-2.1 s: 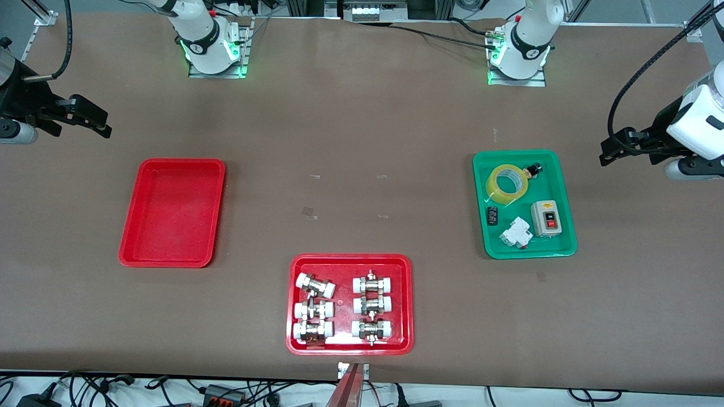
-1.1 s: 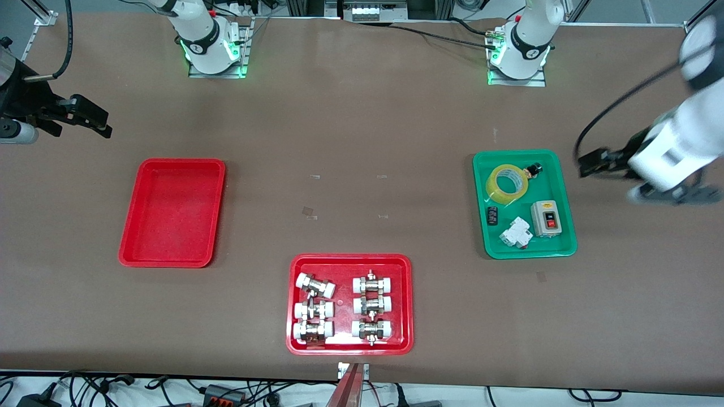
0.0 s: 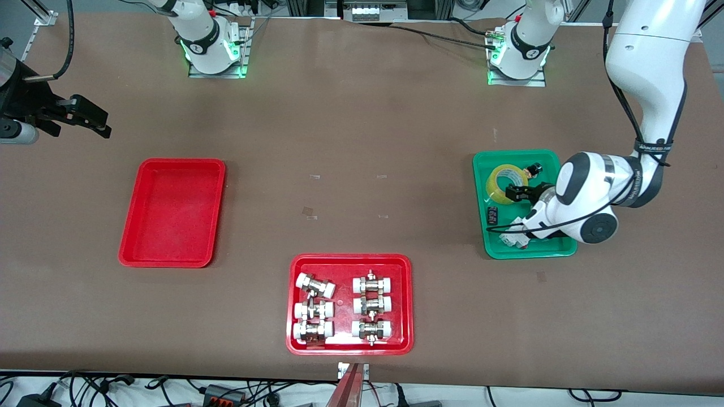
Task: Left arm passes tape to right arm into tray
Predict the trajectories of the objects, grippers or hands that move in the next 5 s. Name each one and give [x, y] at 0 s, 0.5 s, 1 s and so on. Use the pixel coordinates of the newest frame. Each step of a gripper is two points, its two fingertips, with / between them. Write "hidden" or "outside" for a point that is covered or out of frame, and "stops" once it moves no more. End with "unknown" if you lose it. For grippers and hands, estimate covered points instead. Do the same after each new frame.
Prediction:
yellow tape roll: [507, 183] [507, 183] [507, 183] [506, 183] [510, 183] [493, 179] [412, 193] [348, 196] [300, 188] [280, 190] [275, 197]
robot's left gripper: [509, 187]/[539, 185] [509, 180]/[529, 178] [509, 179]/[528, 178] [517, 179]/[524, 178] [523, 178]/[530, 178] [512, 172]/[520, 173] [427, 187]/[435, 187] [363, 188]/[370, 187] [314, 183]/[321, 184] [294, 187]/[300, 189] [289, 193]/[296, 194]
robot's right gripper: [60, 132]/[106, 134] [60, 132]/[106, 134] [60, 132]/[107, 134] [60, 132]/[107, 134] [60, 132]/[107, 134] [58, 132]/[105, 133] [60, 134]/[106, 136] [86, 145]/[128, 140] [136, 161]/[158, 141] [192, 180]/[211, 158] [234, 202]/[256, 181]

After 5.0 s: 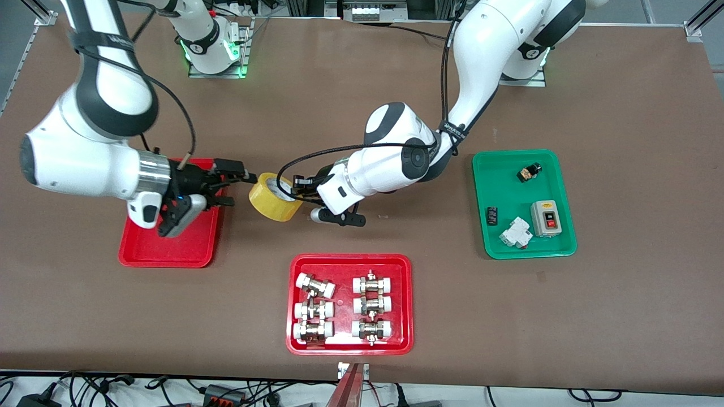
yellow tape roll: [275, 197] [271, 201] [273, 205] [275, 209] [226, 212] [184, 210] [183, 206] [178, 211] stops
robot's left gripper: [289, 193]/[296, 194] [286, 195]/[292, 197] [287, 198]/[294, 199] [290, 212]/[307, 216] [422, 239]/[453, 247] [572, 211]/[613, 222] [609, 190]/[660, 191] [585, 170]/[630, 167] stops
robot's right gripper: [234, 202]/[256, 181] [251, 210]/[274, 189] [257, 209]/[270, 196] [257, 209]/[270, 196] [204, 210]/[215, 200] [170, 208]/[175, 200] [168, 206]/[174, 196] [145, 221]/[161, 201] [104, 217]/[133, 197] [78, 159]/[119, 150] [62, 137]/[107, 137]

